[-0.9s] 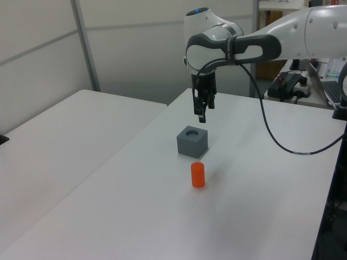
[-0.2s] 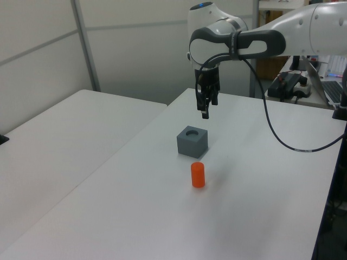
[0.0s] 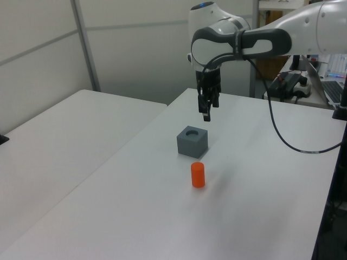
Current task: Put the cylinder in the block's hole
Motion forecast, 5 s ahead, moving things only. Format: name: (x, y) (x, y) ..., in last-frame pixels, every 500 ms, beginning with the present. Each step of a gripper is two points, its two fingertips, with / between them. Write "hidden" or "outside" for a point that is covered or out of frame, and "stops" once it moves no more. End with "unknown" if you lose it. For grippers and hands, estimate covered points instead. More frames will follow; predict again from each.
orange cylinder: (198, 175) (198, 175) (198, 175) (198, 176) (197, 173) (195, 154) (196, 125) (191, 124) (192, 125) (192, 127) (191, 128)
gripper: (216, 108)/(208, 121) (214, 124)/(207, 139) (202, 151)/(198, 168) (199, 161)/(195, 176) (198, 166)/(196, 175) (197, 141)/(193, 149) (202, 114)/(196, 120) (194, 116)/(188, 121) (197, 115)/(190, 121) (201, 112)/(191, 121) (201, 103)/(189, 113)

